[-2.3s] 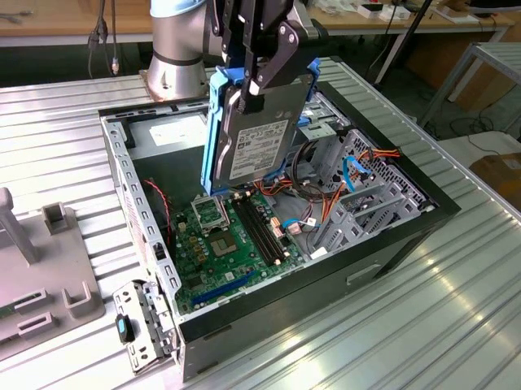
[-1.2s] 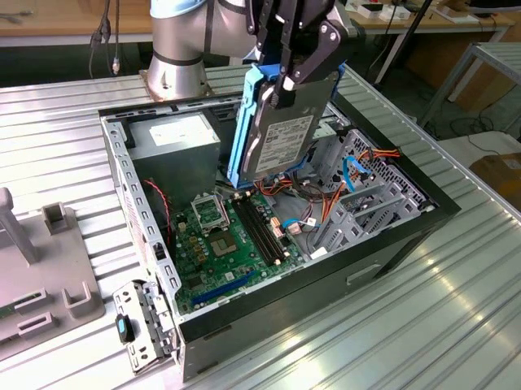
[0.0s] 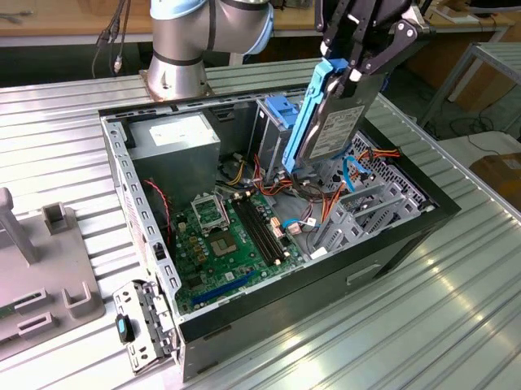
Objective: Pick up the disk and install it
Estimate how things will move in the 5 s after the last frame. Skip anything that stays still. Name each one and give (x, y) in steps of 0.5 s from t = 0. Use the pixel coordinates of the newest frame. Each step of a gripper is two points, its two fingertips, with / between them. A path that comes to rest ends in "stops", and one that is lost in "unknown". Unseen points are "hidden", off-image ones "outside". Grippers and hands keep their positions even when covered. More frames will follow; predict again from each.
hard disk in blue caddy: (335, 115) (345, 113) (358, 110) (370, 110) (378, 116) (385, 124) (390, 133) (395, 142) (399, 149) stops
gripper: (326, 79)/(341, 93) (340, 77)/(355, 91) (354, 75)/(370, 88) (366, 74)/(381, 87) (377, 83)/(393, 96) (390, 94)/(406, 108) (400, 106)/(417, 121) (401, 111)/(418, 126) (402, 117)/(419, 132) stops

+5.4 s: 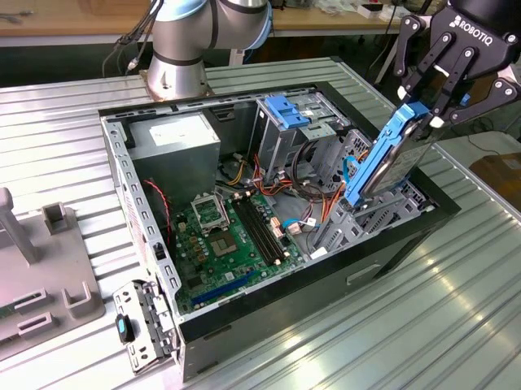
hard disk in blue caddy: (398, 150) (397, 153) (395, 155) (394, 157) (393, 159) (393, 159) (393, 160) (392, 160) (389, 166) (384, 172) (380, 179)
gripper: (401, 119)/(417, 134) (399, 121)/(416, 136) (397, 124)/(413, 138) (396, 127)/(411, 142) (395, 128)/(411, 143) (394, 130)/(410, 145) (393, 132)/(409, 147) (396, 128)/(411, 143) (390, 135)/(405, 150) (385, 144)/(399, 158) (378, 154)/(391, 169)

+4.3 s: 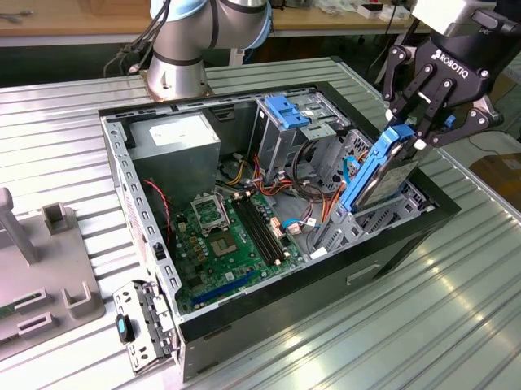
hard disk in blue caddy: (387, 169) (382, 177) (378, 184) (374, 189) (370, 195) (367, 199) (365, 204) (358, 215) (356, 219) stops
gripper: (387, 139)/(402, 154) (380, 151)/(394, 165) (378, 155)/(391, 170) (375, 161)/(388, 175) (370, 169)/(382, 183) (366, 175)/(378, 189) (365, 172)/(380, 191) (365, 173)/(380, 191) (370, 171)/(385, 189) (370, 172)/(385, 190) (373, 170)/(389, 187)

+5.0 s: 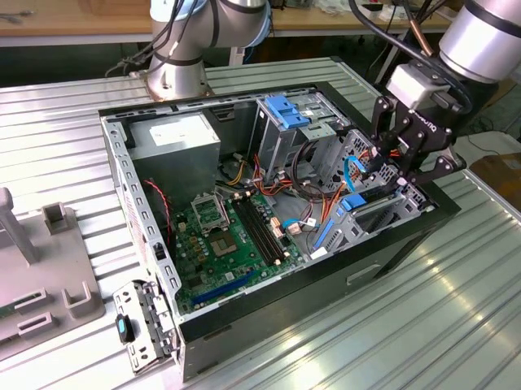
gripper: (373, 170)/(389, 187) (378, 168)/(393, 185) (379, 167)/(394, 185) (379, 167)/(394, 185) (379, 167)/(395, 184) (383, 166)/(398, 183) (385, 165)/(400, 182) stops

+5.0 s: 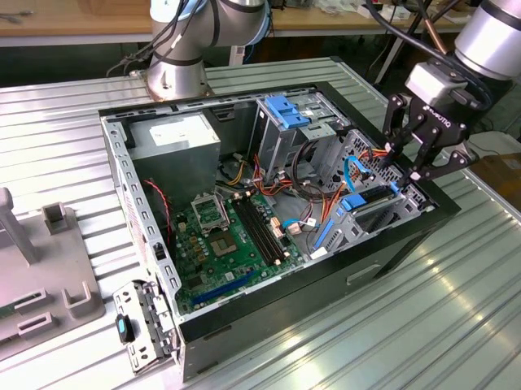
gripper: (387, 164)/(403, 181) (391, 163)/(406, 179) (395, 161)/(410, 177) (395, 161)/(411, 177) (395, 161)/(411, 177) (395, 161)/(411, 177) (396, 159)/(411, 175) (395, 157)/(412, 173) (398, 156)/(416, 171) (397, 157)/(416, 170) (396, 153)/(415, 166)

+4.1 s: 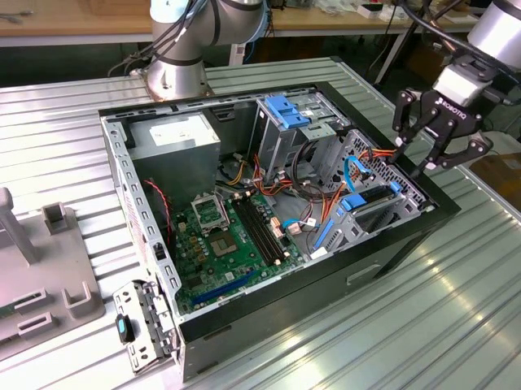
gripper: (398, 157)/(416, 171) (397, 157)/(416, 170) (396, 153)/(415, 165) (395, 154)/(415, 165) (398, 153)/(418, 164) (397, 153)/(417, 164) (396, 153)/(416, 163) (398, 155)/(414, 162) (398, 155)/(413, 161) (398, 156)/(414, 161) (404, 158)/(408, 159)

